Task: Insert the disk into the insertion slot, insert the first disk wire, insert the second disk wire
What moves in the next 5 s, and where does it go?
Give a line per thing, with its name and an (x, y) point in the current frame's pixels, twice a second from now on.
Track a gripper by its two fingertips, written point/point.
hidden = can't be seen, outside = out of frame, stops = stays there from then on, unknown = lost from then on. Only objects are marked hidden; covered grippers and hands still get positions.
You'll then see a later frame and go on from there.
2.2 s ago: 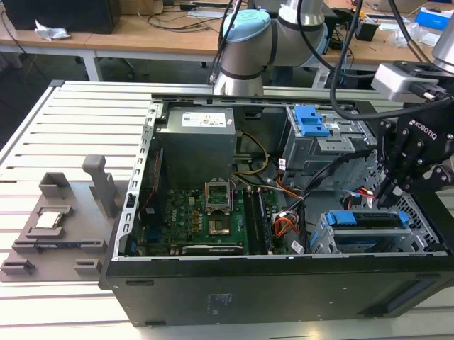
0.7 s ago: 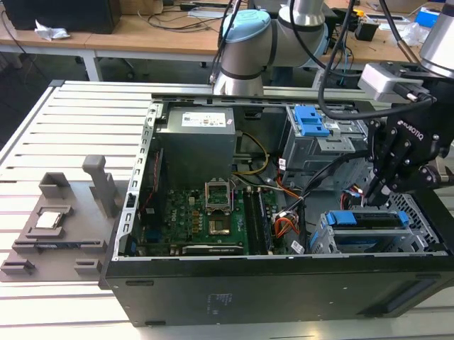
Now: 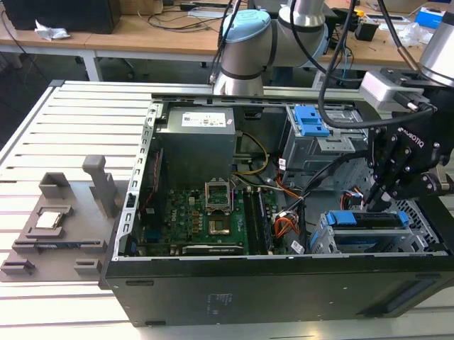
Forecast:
multicolored disk power cable: (353, 196) (352, 196) (352, 196) (354, 197) (357, 197) (359, 198) (362, 199) stops
gripper: (377, 199)/(379, 202) (376, 199)/(379, 203) (375, 197)/(377, 201) (378, 199)/(380, 203) (382, 203)/(384, 206) (384, 203)/(386, 207) (386, 203)/(389, 207) (387, 205)/(390, 209) (387, 205)/(389, 209) stops

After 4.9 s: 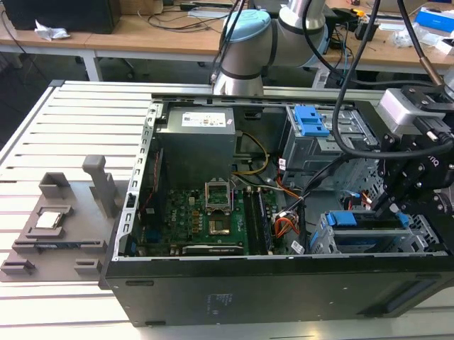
gripper: (384, 206)/(387, 210) (383, 208)/(385, 211) (382, 207)/(385, 213) (385, 201)/(390, 209) (389, 195)/(395, 203) (391, 191)/(397, 199) (395, 194)/(395, 194) stops

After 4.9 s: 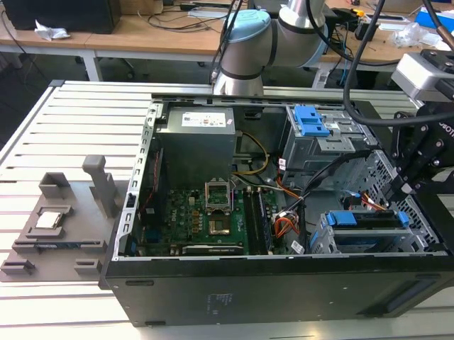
gripper: (396, 192)/(396, 192) (392, 186)/(401, 199) (391, 184)/(402, 200) (384, 184)/(395, 199) (379, 184)/(389, 200) (372, 184)/(381, 199) (366, 180)/(375, 196) (361, 180)/(370, 195) (357, 182)/(366, 196) (355, 183)/(363, 197) (352, 184)/(361, 197)

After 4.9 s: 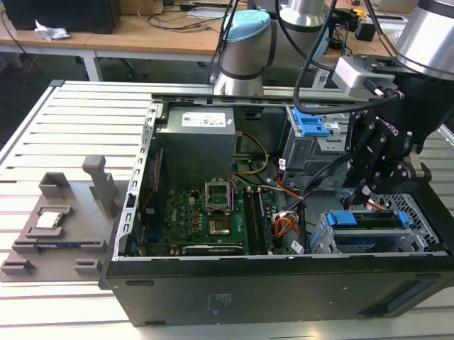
blue disk data cable: (349, 197) (349, 197) (349, 197) (349, 197) (348, 198) (348, 199) (348, 200) (350, 201) (353, 203) (355, 204) (357, 206)
gripper: (353, 184)/(362, 197) (352, 188)/(362, 201) (354, 192)/(364, 205) (355, 194)/(363, 205) (358, 198)/(360, 200) (359, 199)/(360, 201) (357, 195)/(358, 198) (359, 197)/(361, 200) (362, 201)/(363, 204) (369, 204)/(370, 206) (372, 204)/(374, 207)

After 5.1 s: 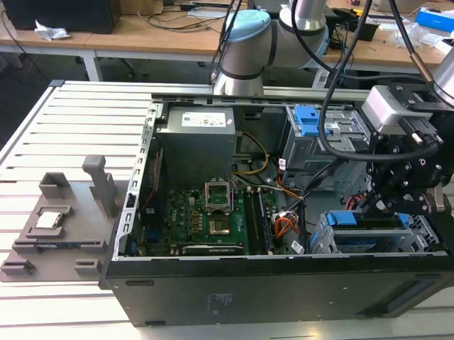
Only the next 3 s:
gripper: (372, 204)/(373, 207) (373, 204)/(374, 207) (373, 208)/(375, 211) (373, 209)/(375, 212) (373, 204)/(378, 211) (375, 197)/(379, 203) (380, 194)/(380, 194)

